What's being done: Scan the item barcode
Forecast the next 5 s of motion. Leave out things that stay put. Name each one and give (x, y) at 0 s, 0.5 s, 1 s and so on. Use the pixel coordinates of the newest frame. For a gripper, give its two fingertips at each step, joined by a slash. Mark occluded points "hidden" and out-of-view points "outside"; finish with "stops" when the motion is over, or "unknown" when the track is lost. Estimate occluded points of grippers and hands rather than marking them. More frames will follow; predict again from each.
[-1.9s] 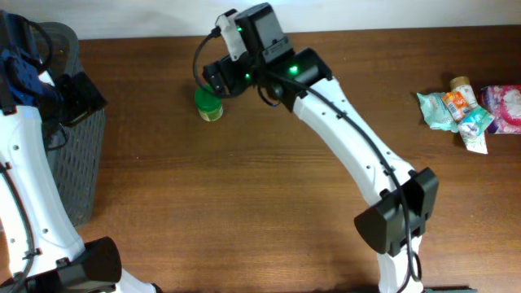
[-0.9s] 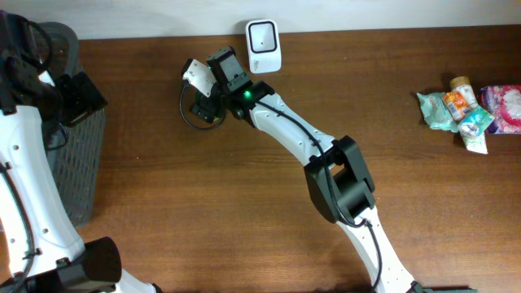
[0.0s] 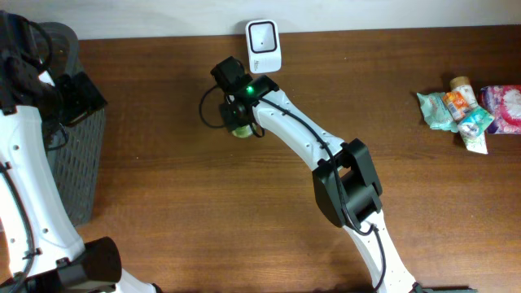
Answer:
green-lidded jar: (240, 121) (248, 120) (253, 119) (254, 121) (257, 123) (264, 126) (268, 128) (267, 128) (267, 123) (266, 91) (266, 44)
right gripper: (228, 125)/(251, 115) (231, 116)/(261, 110) (235, 113)/(268, 111) (238, 116)/(270, 121) (242, 120)/(272, 128) (250, 126)/(278, 126) (254, 127)/(281, 125) (254, 128)/(281, 125) (256, 118)/(279, 124) (261, 91)/(274, 87) (268, 59)/(266, 27)

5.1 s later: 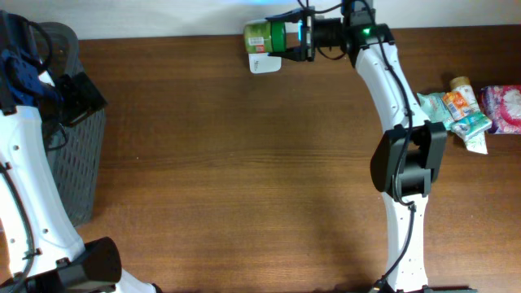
green-lidded jar: (265, 37) (262, 37) (260, 23) hidden hidden (415, 52) (430, 72) stops
right gripper: (269, 55)/(265, 19) (265, 54)/(262, 18) (255, 36)/(263, 11) (255, 26)/(273, 17) (316, 36)/(338, 34) (399, 53)/(421, 54) (418, 64)/(444, 72) (442, 74)/(457, 50) (420, 164)/(431, 132) (411, 193)/(422, 157) (401, 188)/(416, 157)

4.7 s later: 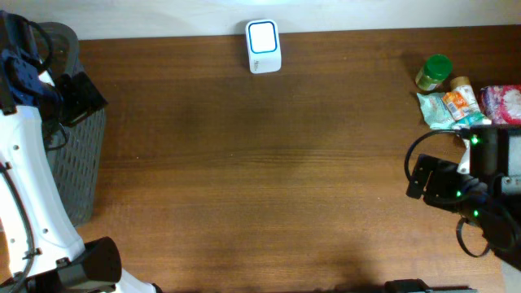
left gripper: (68, 122)/(59, 88) (68, 122)/(59, 88) (68, 122)/(59, 88) (68, 122)/(59, 88) (68, 122)/(59, 88) (68, 122)/(59, 88) (97, 133)/(78, 107) (145, 151)/(109, 139) (182, 171)/(132, 170) (176, 176)/(124, 177) (181, 179)/(130, 178)
right gripper: (409, 195)/(421, 158) (393, 182)/(426, 166) (375, 176)/(427, 170) (369, 175)/(422, 169) stops

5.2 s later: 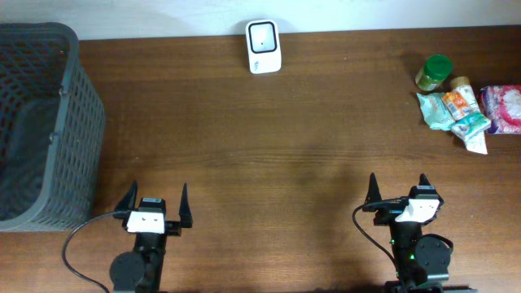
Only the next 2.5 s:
left gripper: (186, 183)/(134, 181) (172, 181)/(124, 186) stops

